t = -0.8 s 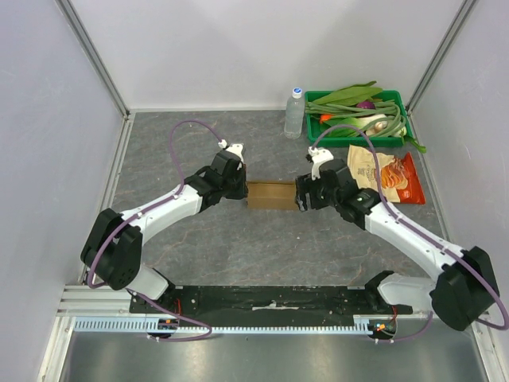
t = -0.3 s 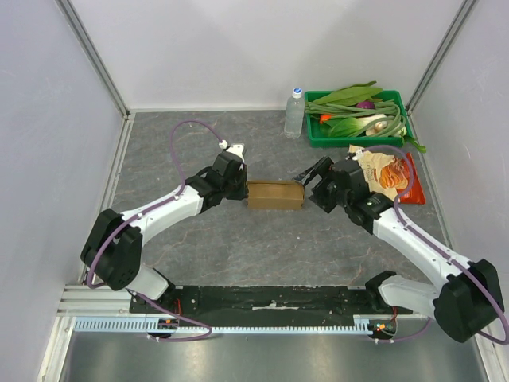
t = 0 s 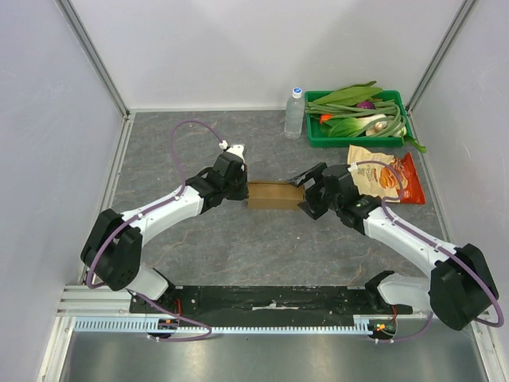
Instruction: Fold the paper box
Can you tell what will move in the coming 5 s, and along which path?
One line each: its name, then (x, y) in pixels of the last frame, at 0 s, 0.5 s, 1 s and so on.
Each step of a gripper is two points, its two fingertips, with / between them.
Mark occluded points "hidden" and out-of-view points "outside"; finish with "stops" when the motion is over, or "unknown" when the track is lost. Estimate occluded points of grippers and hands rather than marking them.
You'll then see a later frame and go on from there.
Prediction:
robot's left gripper: (247, 191)/(247, 191) (247, 192)/(247, 192) (247, 193)/(247, 193) (239, 197)/(252, 198) (254, 179)/(256, 179) (256, 191)/(257, 191) (257, 191)/(257, 191) (256, 192)/(256, 192) (242, 193)/(250, 191) (241, 209)/(248, 207) (246, 210)/(251, 210)
robot's right gripper: (289, 181)/(299, 202) (290, 180)/(297, 203) (290, 182)/(295, 202) (291, 184)/(295, 203) (291, 186)/(294, 201) (294, 188)/(298, 203) (299, 183)/(307, 193) (301, 192)/(304, 194) (299, 193)/(301, 194) stops

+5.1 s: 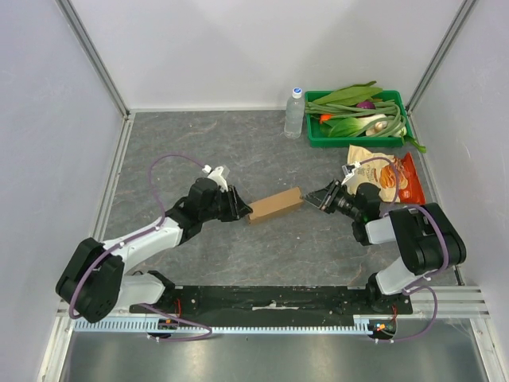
brown cardboard box: (274, 205) (272, 209) (271, 212) (269, 211) (267, 207) (242, 197) (192, 187) (160, 186) (145, 186) stops
robot's left gripper: (246, 211)/(251, 211) (234, 232)/(245, 232) (252, 213)/(266, 218) (272, 212)/(283, 225) (270, 204)/(280, 215) (243, 194)/(254, 203) (192, 181)/(204, 185) (156, 177)/(170, 179) (142, 180)/(155, 181) (140, 175)/(156, 176) (165, 115)/(185, 117)
robot's right gripper: (302, 197)/(302, 198) (309, 212)/(317, 214) (306, 213)/(318, 214) (316, 208)/(330, 208) (318, 212)/(333, 212) (317, 213)/(331, 213) (315, 215)/(329, 215) (313, 214)/(327, 212) (313, 215)/(327, 213) (315, 212)/(330, 210) (343, 184)/(371, 178)

